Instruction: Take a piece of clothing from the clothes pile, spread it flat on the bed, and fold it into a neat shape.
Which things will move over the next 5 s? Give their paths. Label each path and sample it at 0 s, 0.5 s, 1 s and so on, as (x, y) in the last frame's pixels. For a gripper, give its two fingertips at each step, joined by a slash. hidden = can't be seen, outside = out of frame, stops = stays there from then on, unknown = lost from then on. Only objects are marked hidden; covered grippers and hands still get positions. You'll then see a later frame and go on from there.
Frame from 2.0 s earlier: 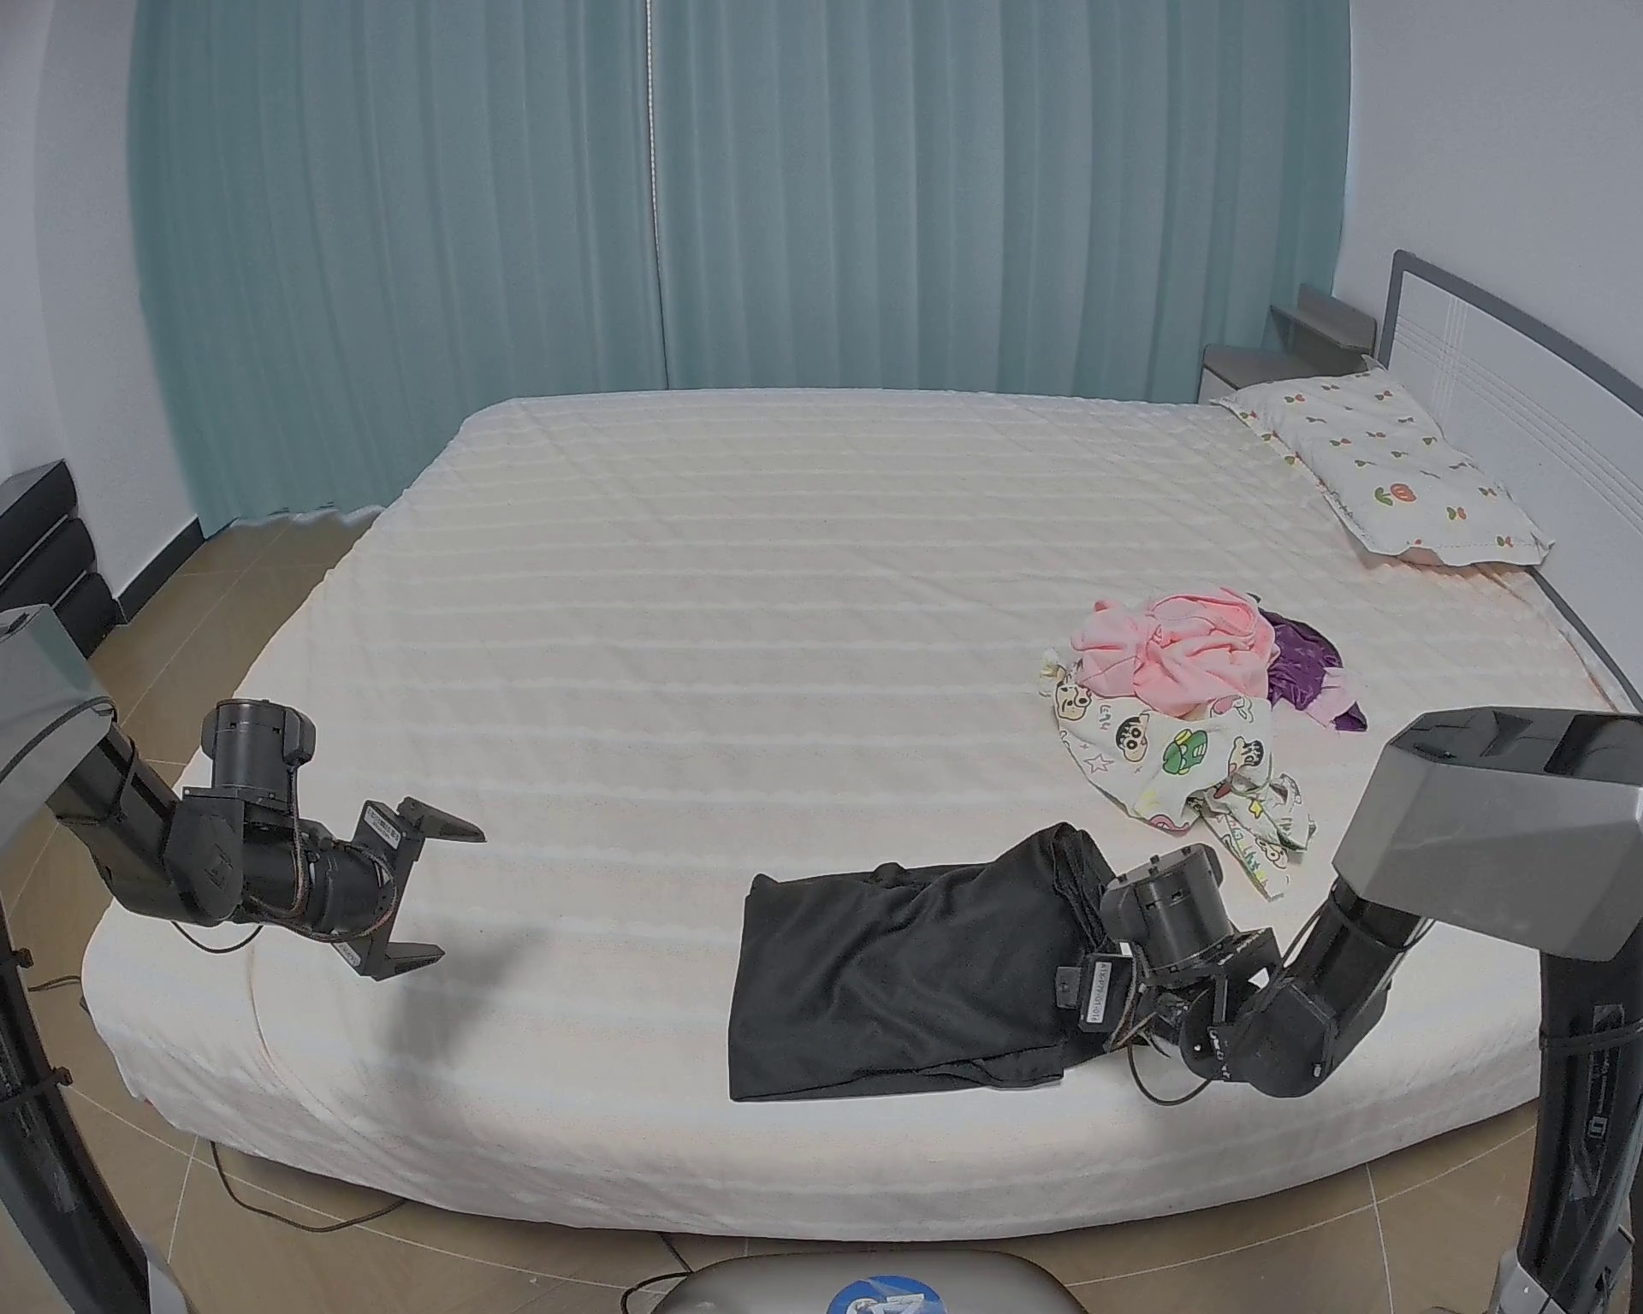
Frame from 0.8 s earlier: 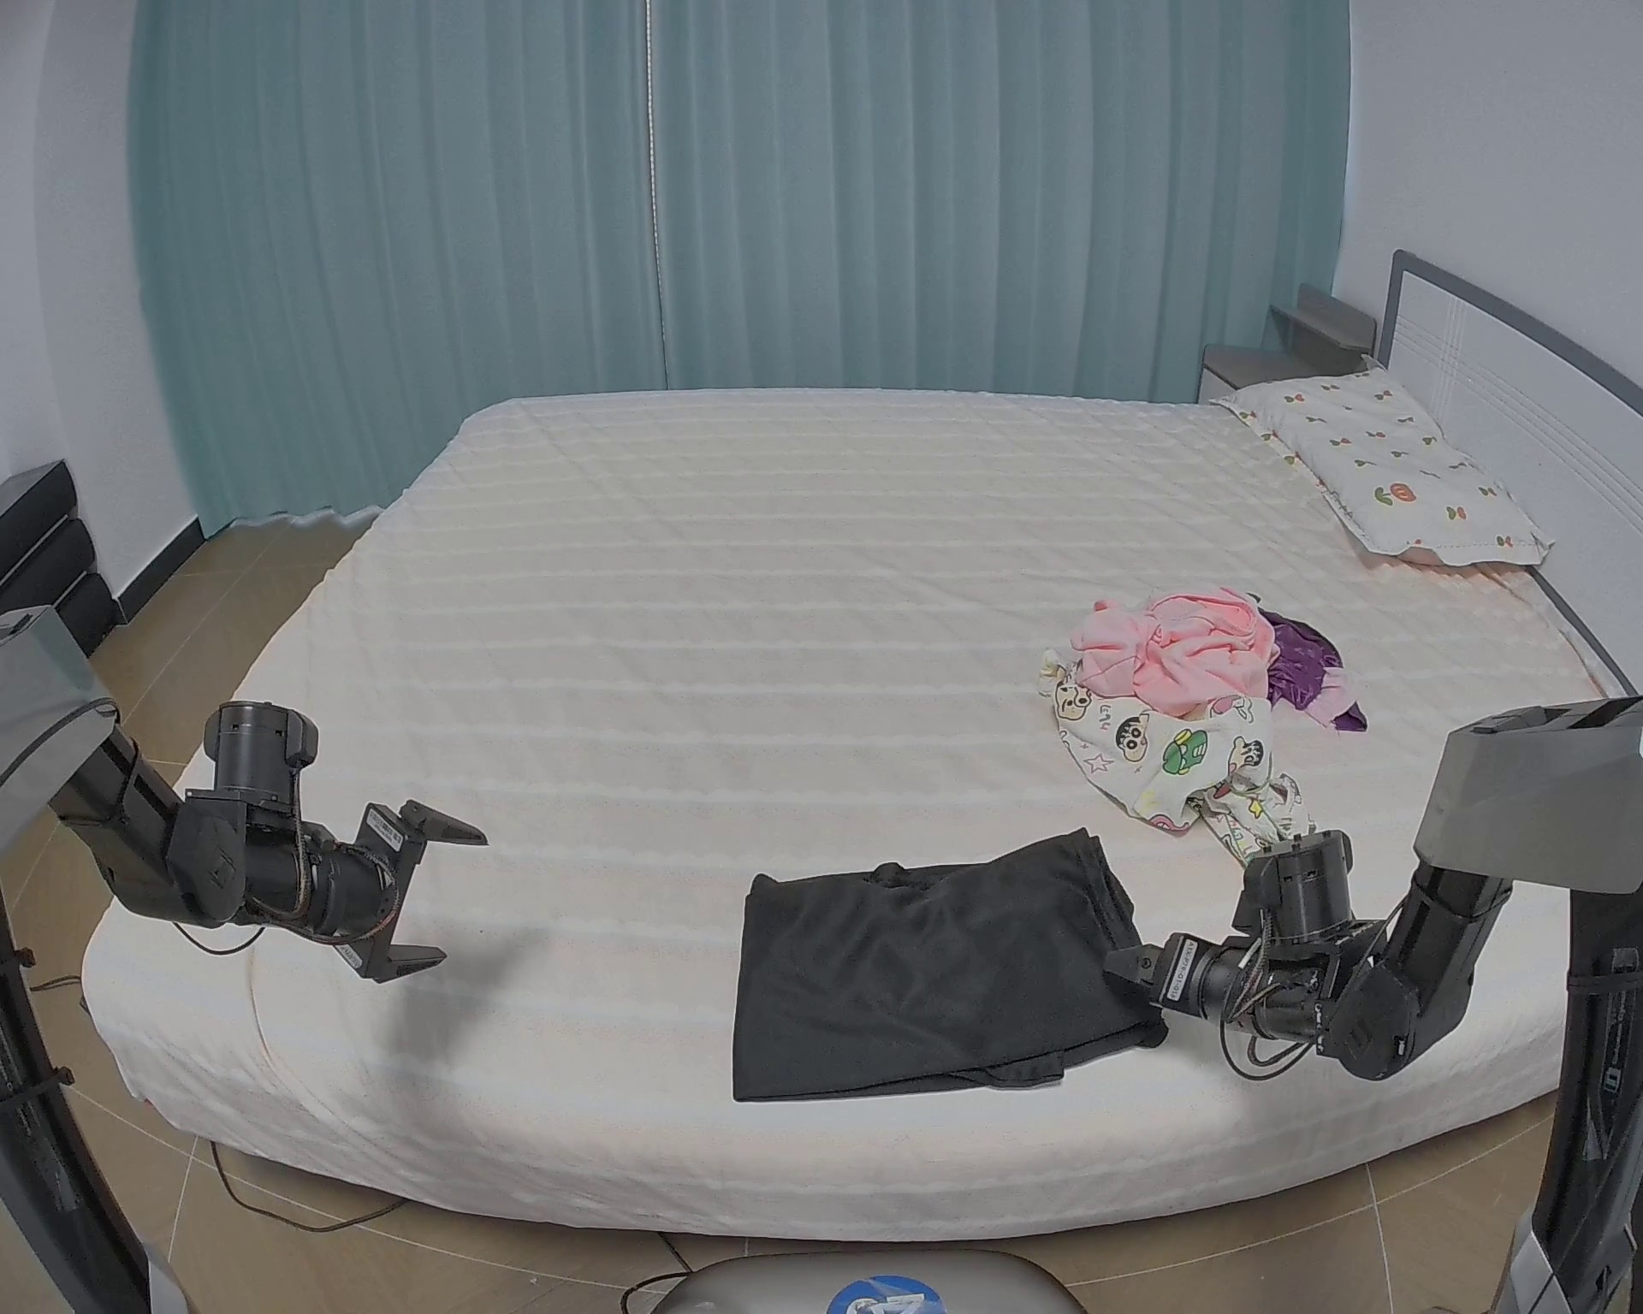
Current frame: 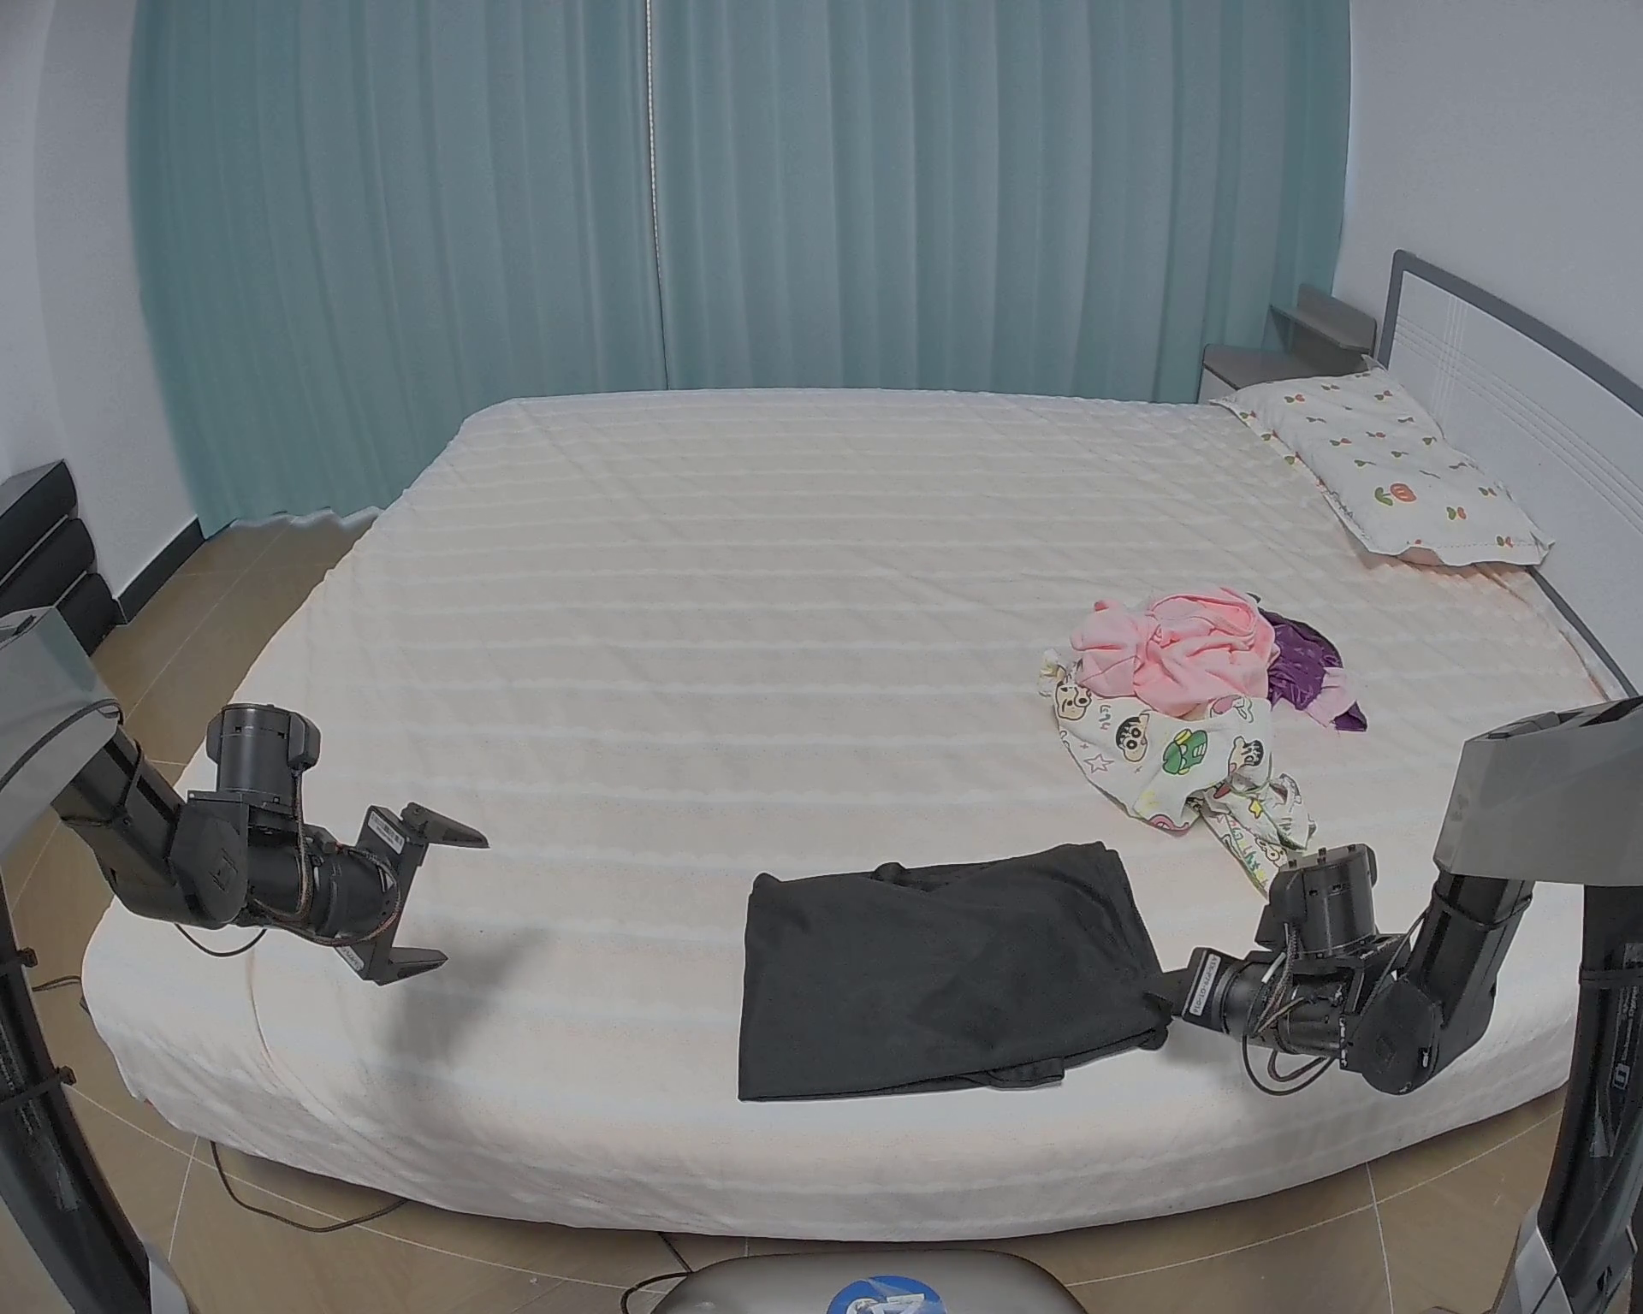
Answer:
black garment: (947, 975) (954, 1014) (959, 1052) stops
robot's right gripper: (1147, 966)/(1207, 989) (1112, 868)/(1193, 911) (1082, 879)/(1140, 909) (1126, 888)/(1129, 891) (1147, 885)/(1151, 888) (1155, 891)/(1160, 895) (1111, 893)/(1176, 940) (1081, 961)/(1151, 972) (1091, 983)/(1159, 993) (1045, 1008)/(1088, 1009) (1067, 1008)/(1075, 1008)

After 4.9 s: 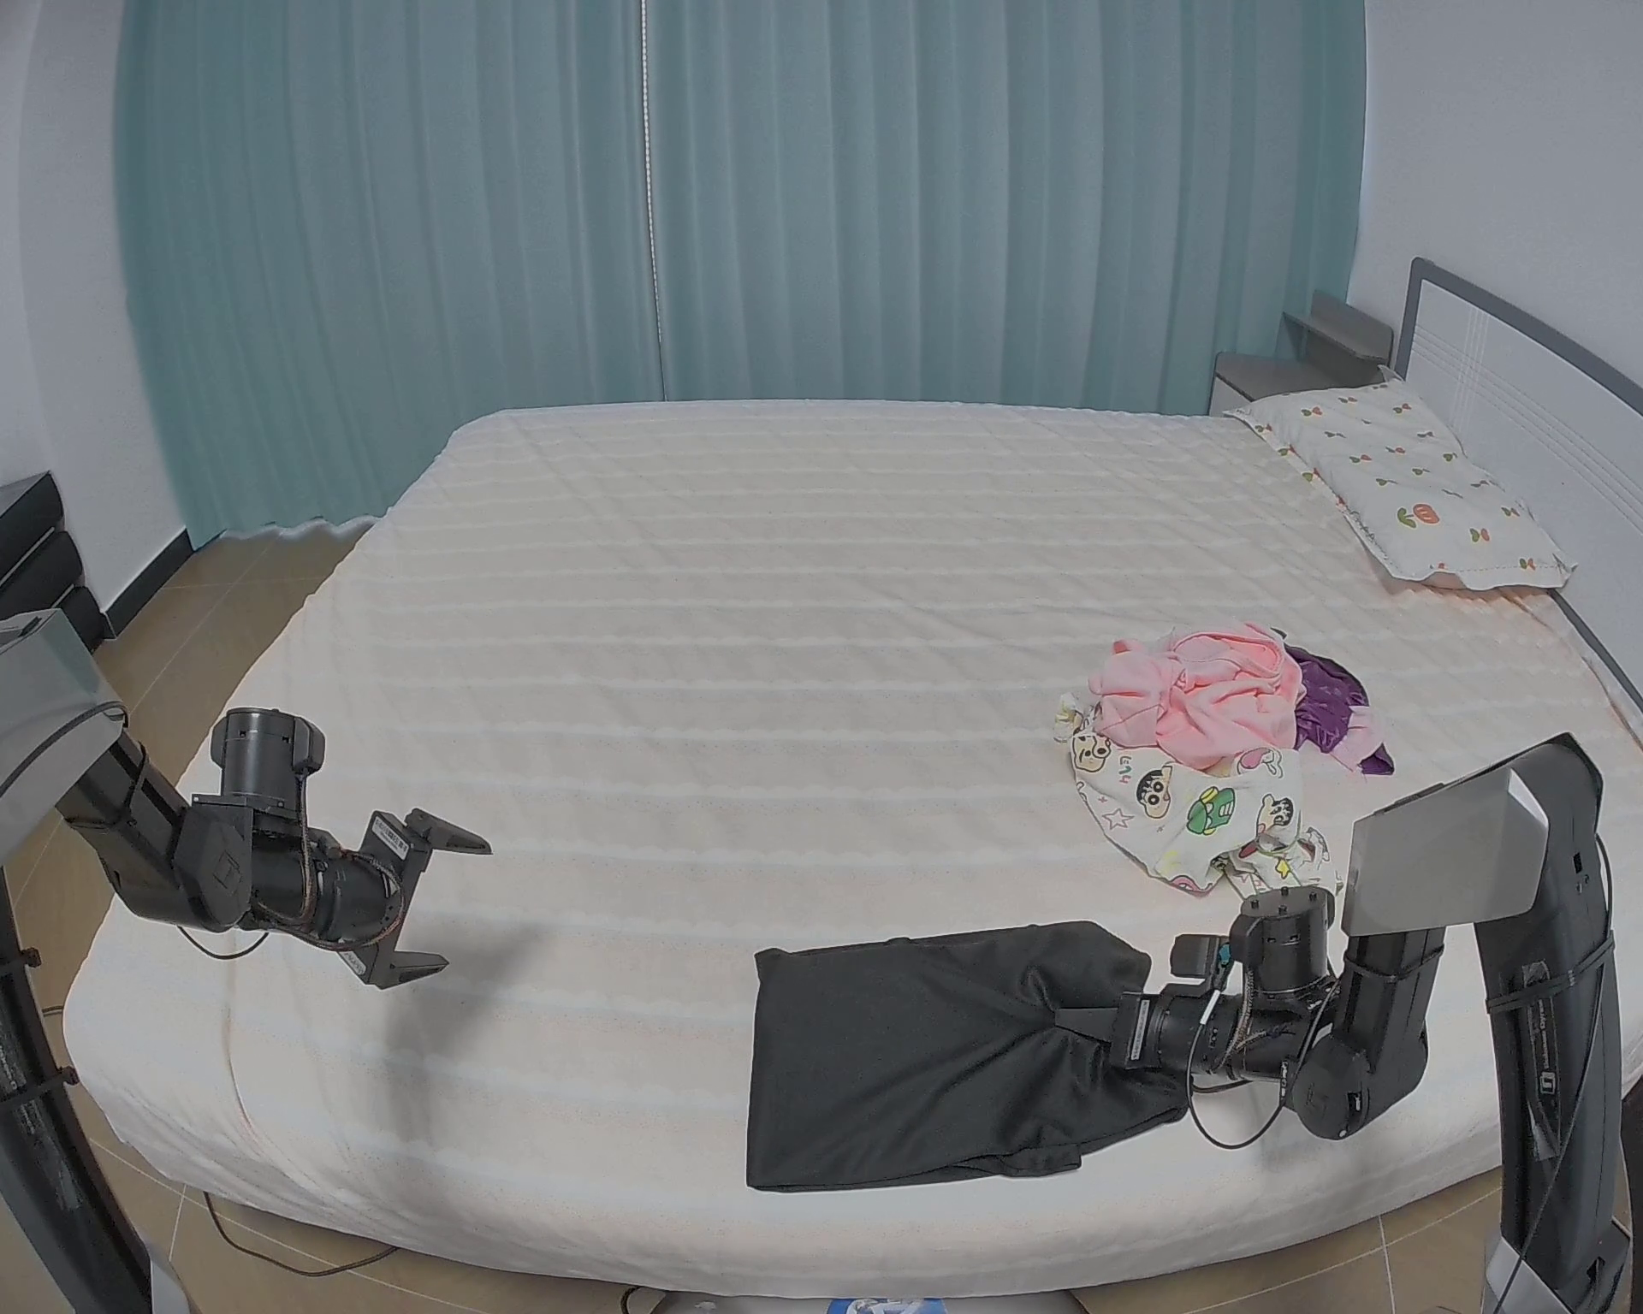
black garment: (963, 1055) (969, 1027) (980, 1010) (992, 1011) (1008, 1012) (1036, 1010) (1058, 1016) (1041, 1016) (961, 1020) (873, 1031) (886, 1040)
robot's right gripper: (1064, 1007)/(1072, 1008) (1078, 998)/(1086, 998) (1097, 974)/(1105, 975) (1110, 969)/(1118, 970) (1132, 966)/(1140, 967) (1155, 958)/(1163, 959) (1177, 964)/(1185, 966) (1180, 949)/(1190, 951) (1162, 929)/(1221, 949) (1117, 917)/(1175, 951) (1059, 929)/(1123, 961)

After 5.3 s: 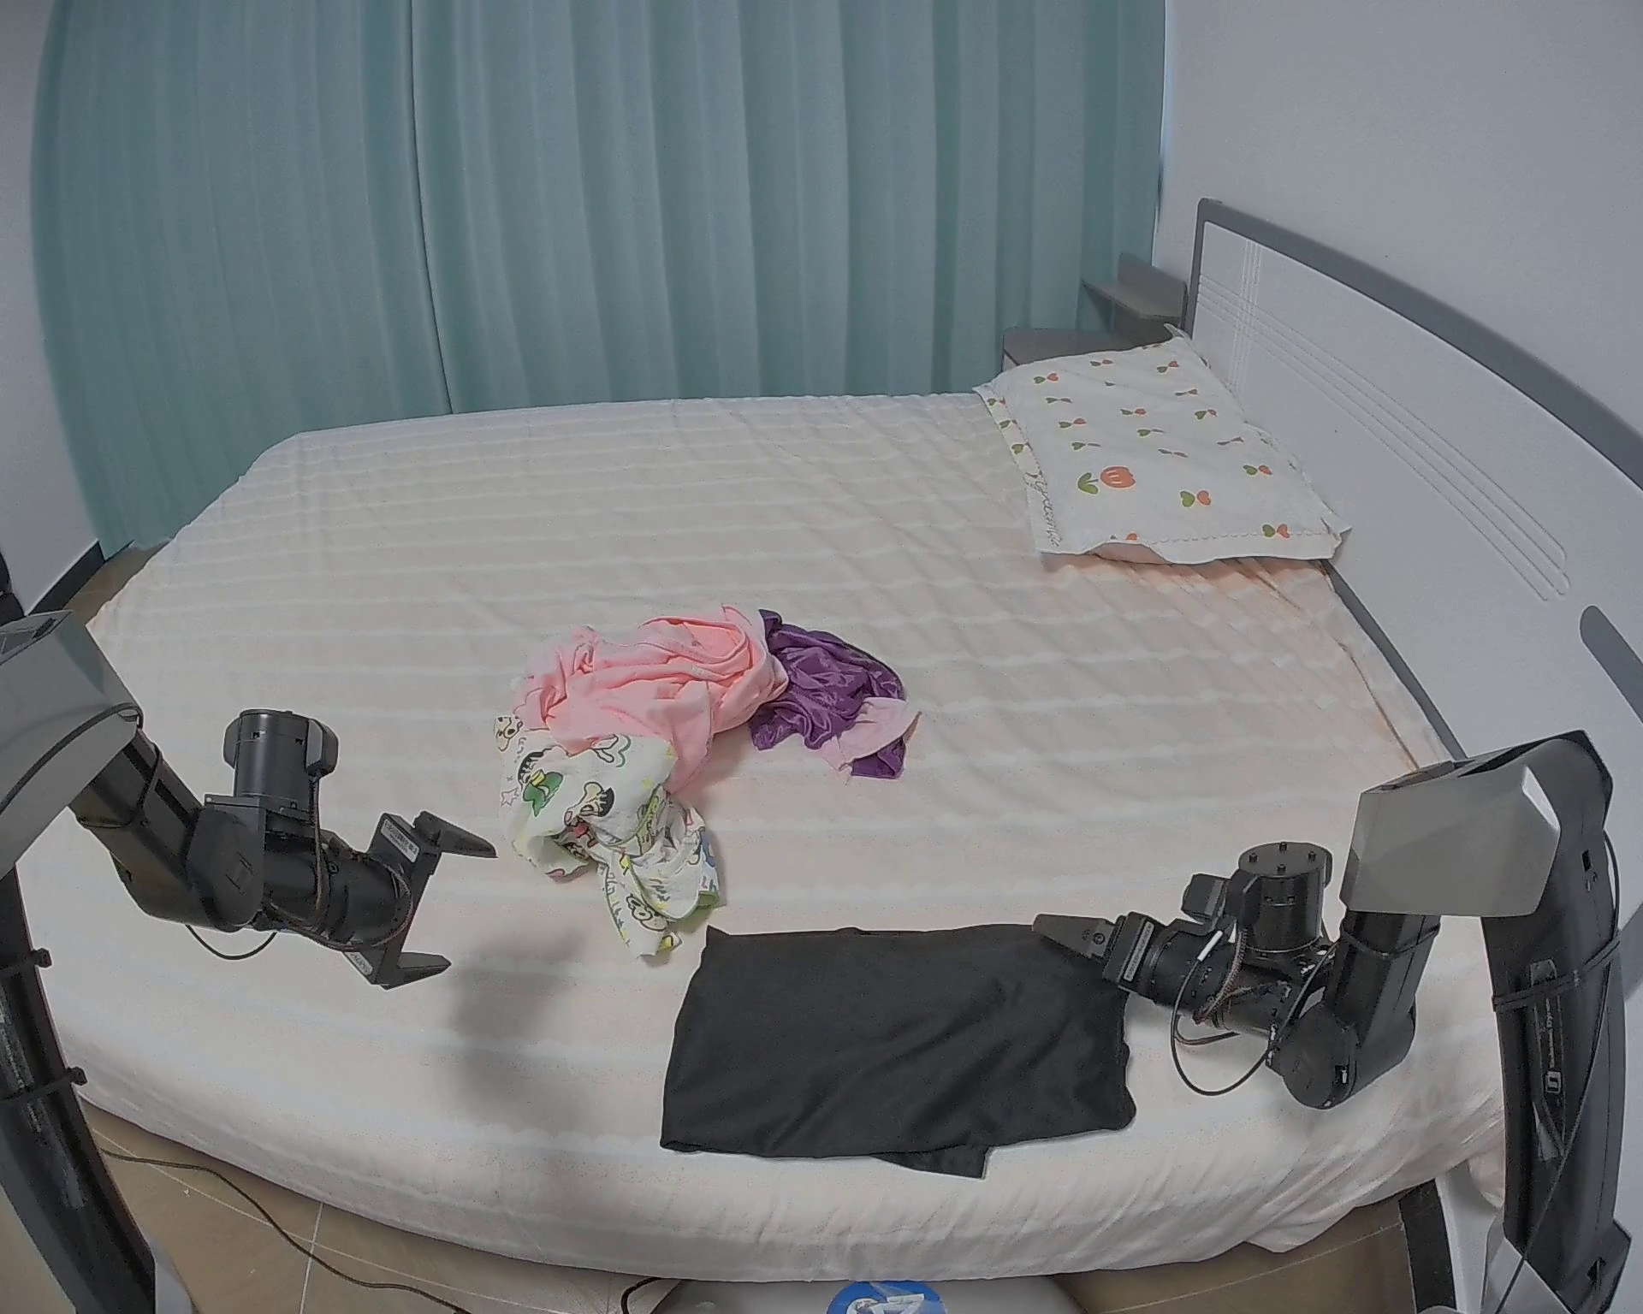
robot's right gripper: (1048, 911)/(1112, 942) (1109, 915)/(1113, 917) (1101, 897)/(1143, 921) (1136, 1012)/(1203, 1020) (1122, 1068)/(1176, 1067) (1156, 1091)/(1160, 1091) (1096, 1078)/(1170, 1073) (1124, 1058)/(1196, 1063) (1101, 1062)/(1172, 1070) (1123, 1088)/(1127, 1089) (1132, 1101)/(1155, 1100)

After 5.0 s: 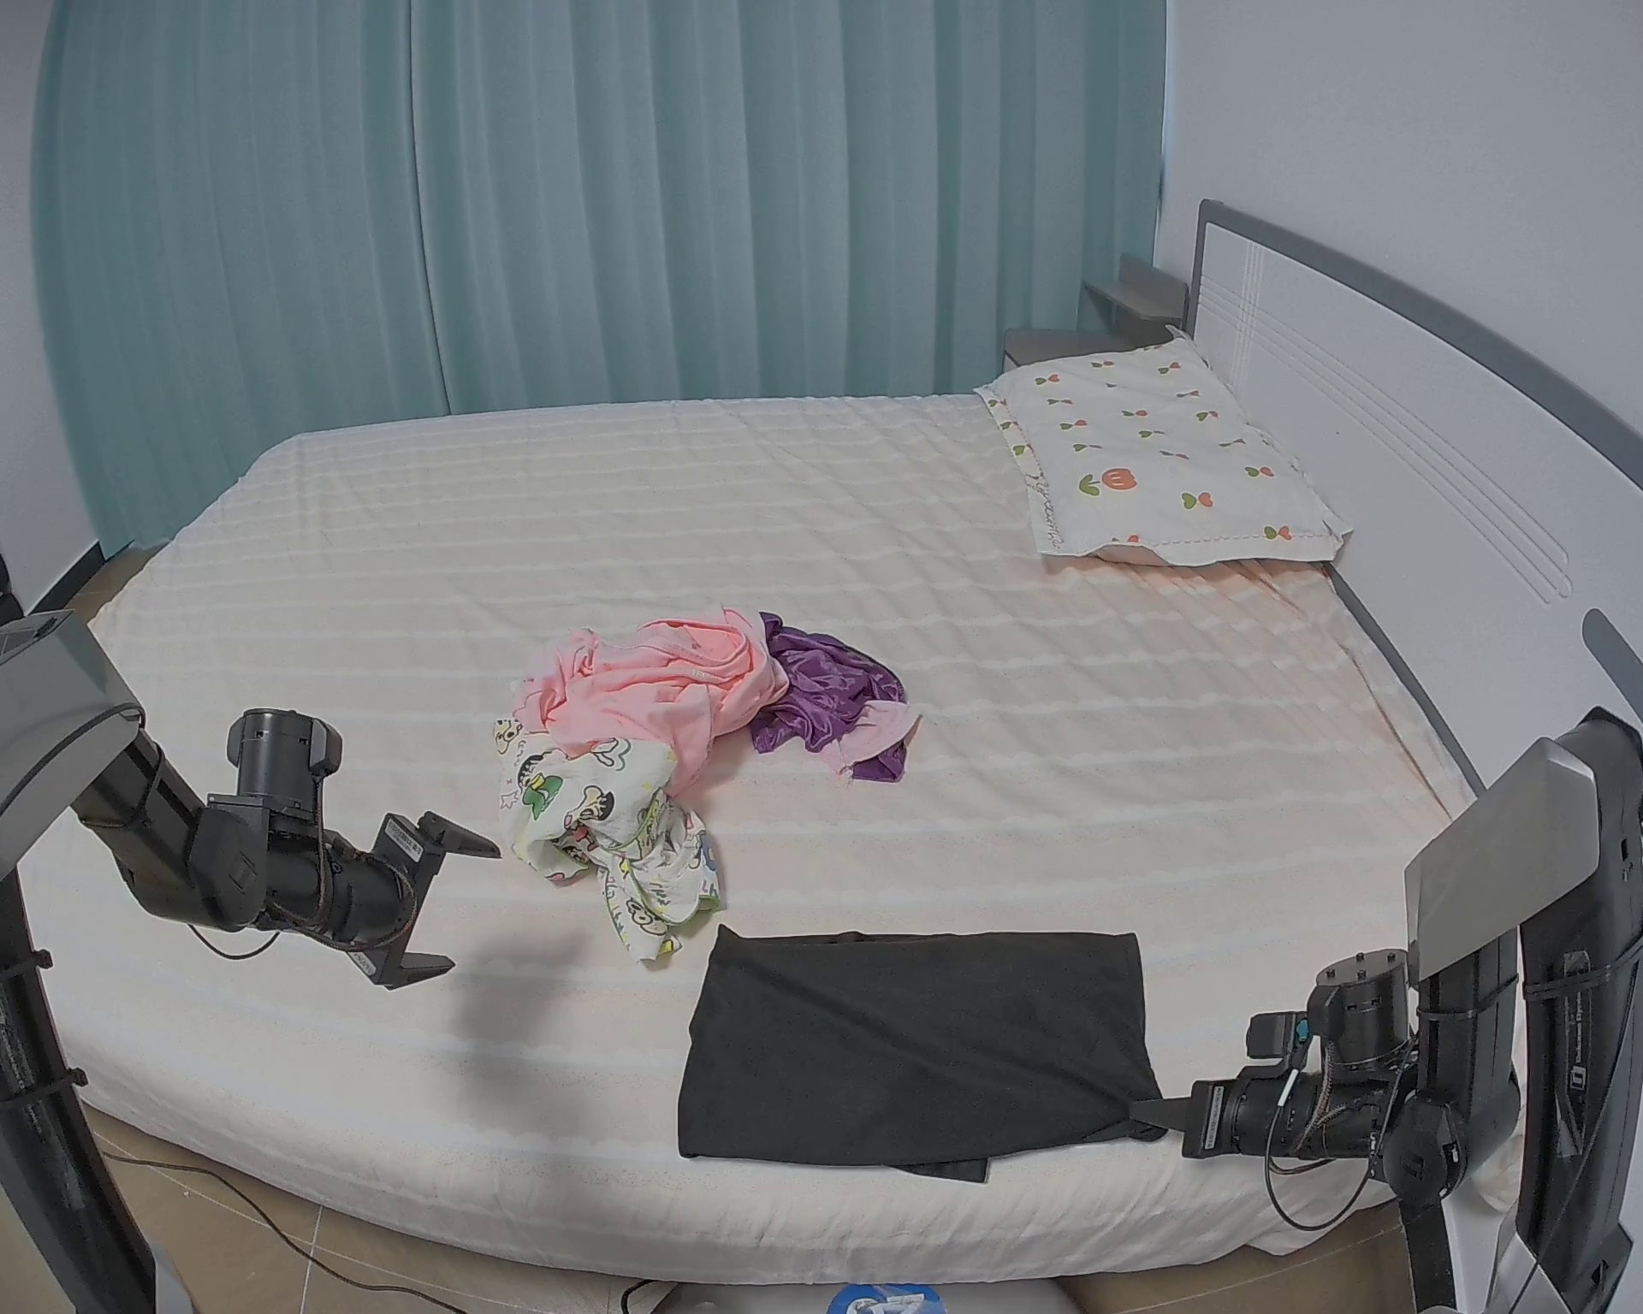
robot's left gripper: (452, 958)/(496, 852) (452, 959)/(496, 852) (452, 961)/(497, 855) (452, 961)/(497, 855) (452, 961)/(497, 855) (448, 972)/(497, 868) (415, 885)/(474, 777) (237, 843)/(305, 741) (71, 854)/(145, 785) outside/(5, 849) outside
robot's right gripper: (1132, 1101)/(1155, 1100) (1101, 970)/(1173, 980) (1098, 925)/(1124, 933) (1127, 920)/(1131, 922) (1097, 895)/(1165, 929) (1177, 840)/(1252, 889) (1313, 793)/(1396, 844) (1437, 823)/(1523, 859) (1536, 890)/(1625, 896) (1619, 945)/outside outside

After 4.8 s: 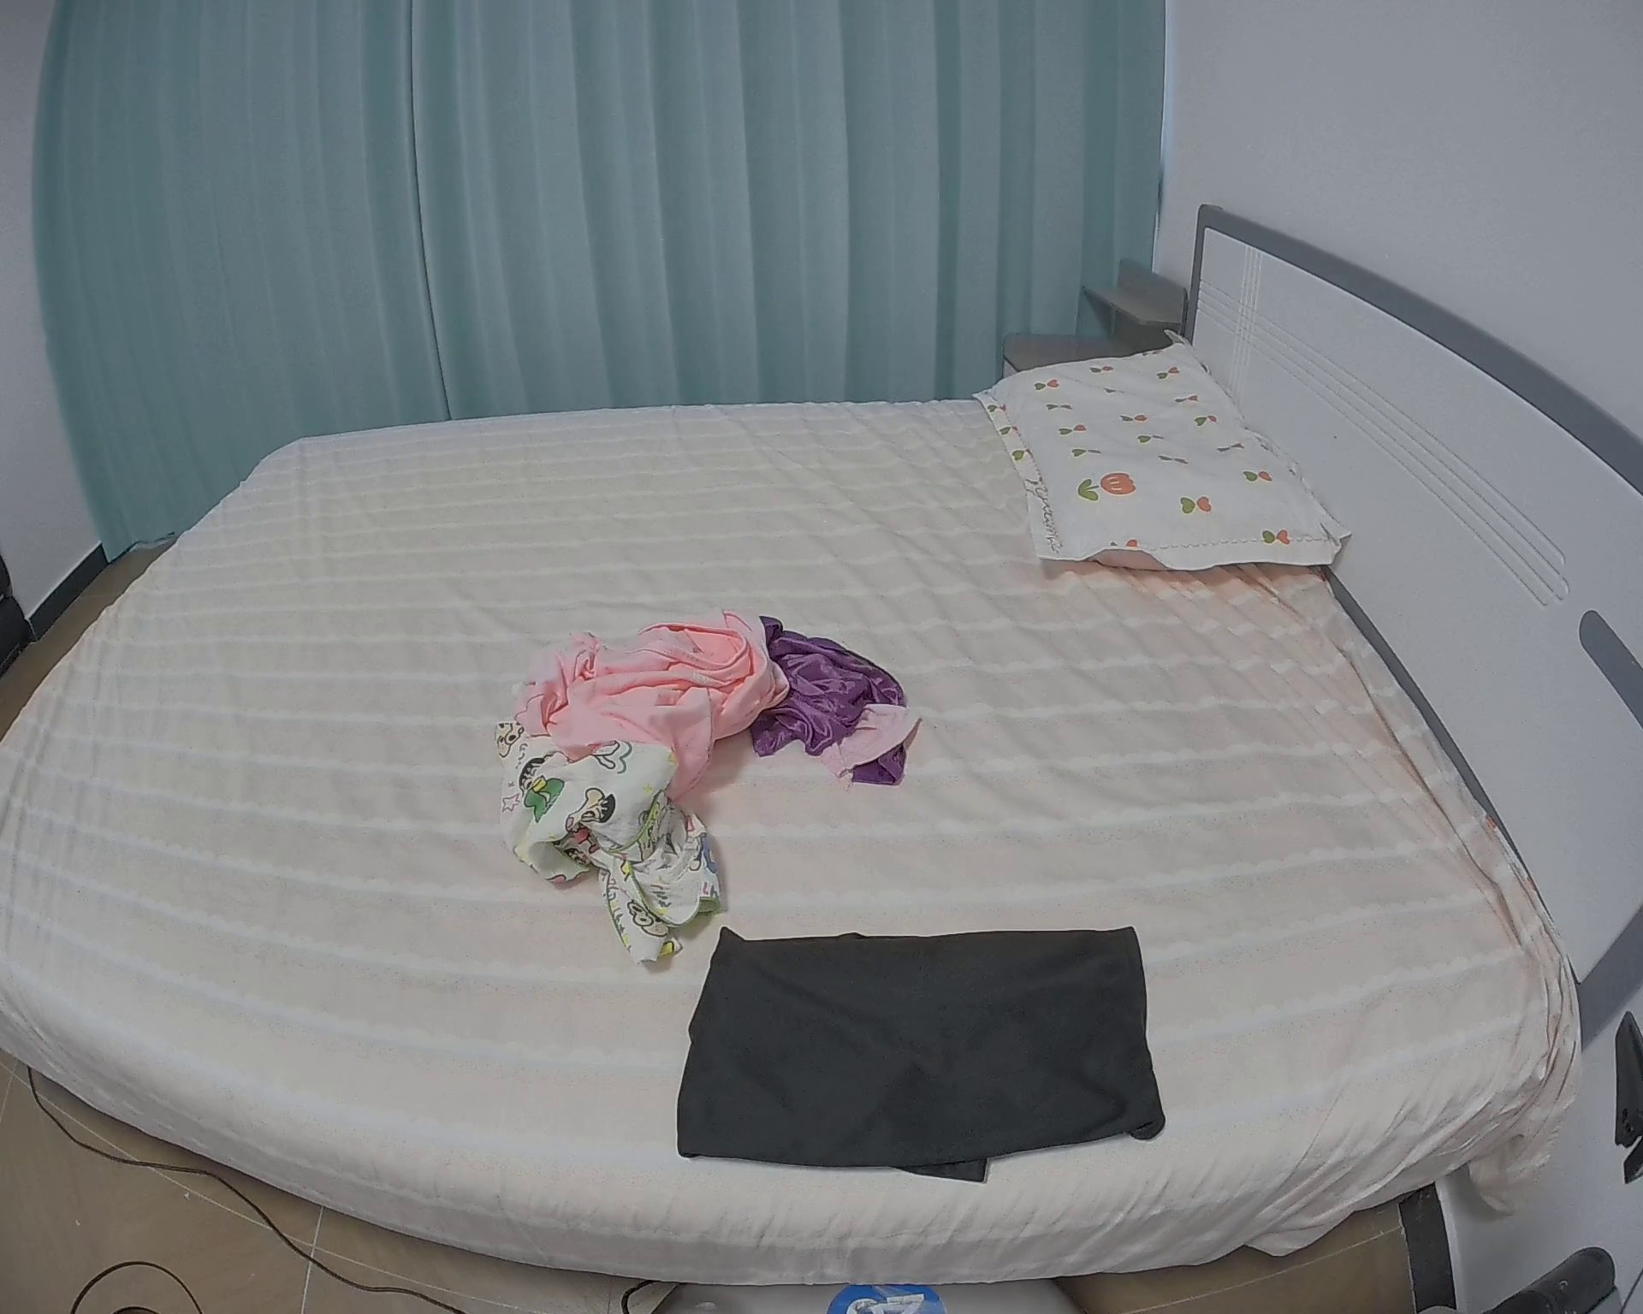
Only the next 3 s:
robot's left gripper: outside outside (16, 1087)/(135, 1137) (79, 1105)/(197, 1173) (112, 1115)/(233, 1203) (64, 1095)/(185, 1156) (86, 1096)/(202, 1165)
robot's right gripper: (1635, 1014)/outside (1625, 1050)/outside (1585, 1073)/outside (1560, 1091)/(1640, 1048) (1549, 1102)/(1622, 1058) (1557, 1093)/outside (1541, 1109)/(1630, 1050)

